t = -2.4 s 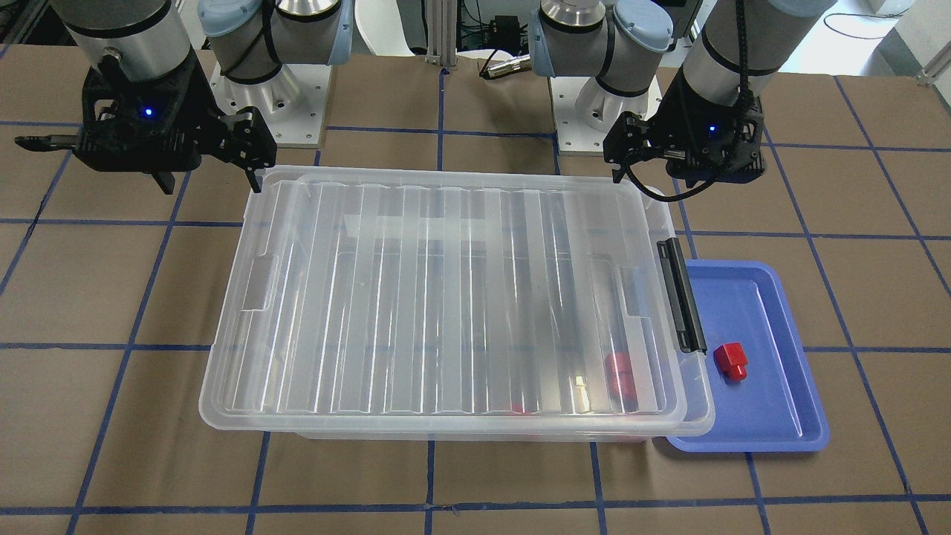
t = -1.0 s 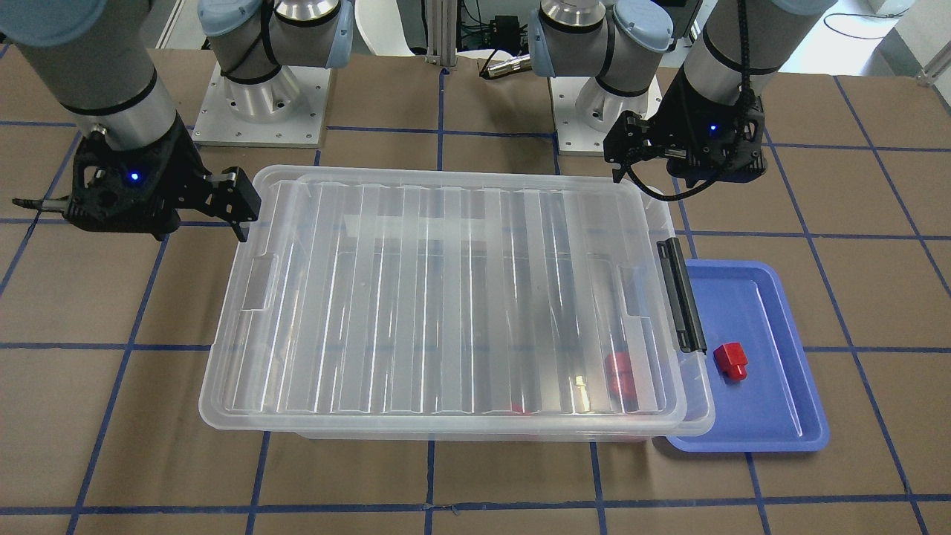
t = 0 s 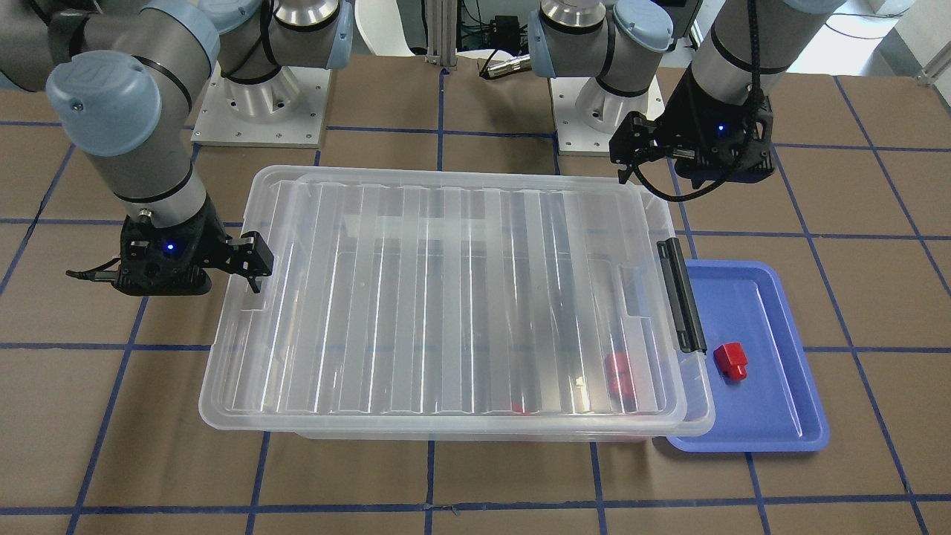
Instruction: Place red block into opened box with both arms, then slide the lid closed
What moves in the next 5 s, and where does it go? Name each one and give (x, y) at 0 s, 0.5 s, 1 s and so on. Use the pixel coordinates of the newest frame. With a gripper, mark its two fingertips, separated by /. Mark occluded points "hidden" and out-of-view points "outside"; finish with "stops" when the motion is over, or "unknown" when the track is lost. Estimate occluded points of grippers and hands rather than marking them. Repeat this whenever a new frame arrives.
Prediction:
clear plastic lid: (449, 293) (419, 293) (389, 293) (357, 292) (324, 290) (308, 288) (297, 286) (294, 285) stops
red block: (730, 360) (730, 360) (730, 360) (730, 360) (730, 360) (730, 360) (732, 360) (737, 360) (738, 340) (738, 320) (693, 311)
robot's left gripper: (689, 185)/(623, 180) (743, 201)/(678, 200) (821, 241)/(759, 234) (812, 301)/(756, 296) (786, 337)/(735, 332) (766, 354)/(718, 352) (750, 357)/(709, 356) (743, 361)/(725, 360) (783, 359)/(762, 358) (783, 316)/(757, 313) (684, 302)/(659, 300)
robot's right gripper: (256, 287)/(189, 288) (239, 289)/(171, 291) (196, 291)/(127, 294) (155, 289)/(84, 291) (117, 283)/(45, 287) (97, 278)/(24, 284) (89, 276)/(15, 282) (87, 274)/(13, 280) (80, 272)/(6, 277) (68, 265)/outside (33, 204)/outside

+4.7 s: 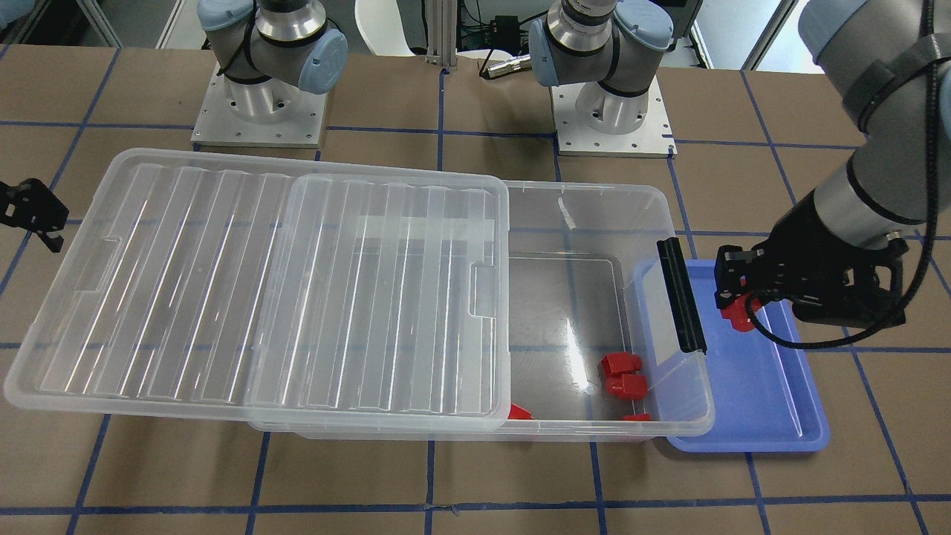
red block: (739, 311) (653, 311) (608, 315) (591, 323) (585, 333) (579, 340) stops
robot's left gripper: (743, 306)/(717, 303) (644, 303)/(620, 301) (609, 309)/(587, 307) (596, 320)/(576, 318) (589, 331)/(570, 329) (585, 335)/(566, 333) (584, 336)/(564, 334) (602, 337)/(553, 332) (615, 335)/(562, 329) (654, 297)/(592, 291) (691, 211)/(620, 205)
robot's right gripper: (55, 247)/outside (26, 162)/outside (76, 144)/outside (196, 190)/(116, 185) (229, 203)/(150, 197) (230, 207)/(152, 201) (230, 208)/(152, 202) (228, 208)/(149, 202) (179, 204)/(97, 201) (39, 180)/outside outside

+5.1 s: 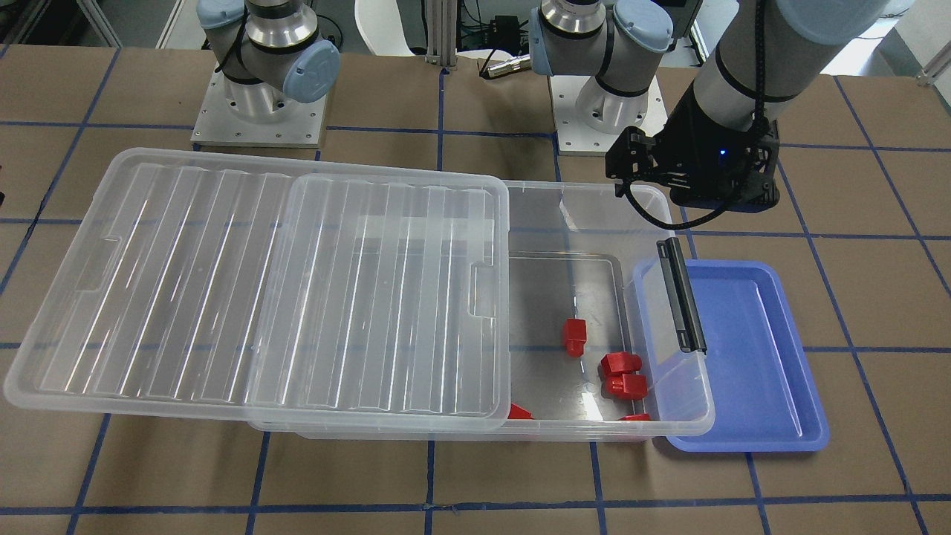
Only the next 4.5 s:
clear plastic lid: (287, 284) (287, 284) (324, 287) (364, 290) (396, 291) (428, 292) (455, 293) stops
robot's left gripper: (690, 200)/(620, 193) (675, 178)/(606, 170) (679, 173)/(610, 166) (686, 175)/(618, 171) (684, 180)/(616, 177) (676, 183)/(608, 179) stops
robot's right gripper: outside (48, 240)/outside (99, 261)/(32, 262) (153, 271)/(87, 271) (198, 285)/(132, 284) (225, 287)/(159, 287) (224, 289)/(156, 289) (191, 233)/(113, 231) (207, 182)/(127, 180) (251, 169)/(171, 167)

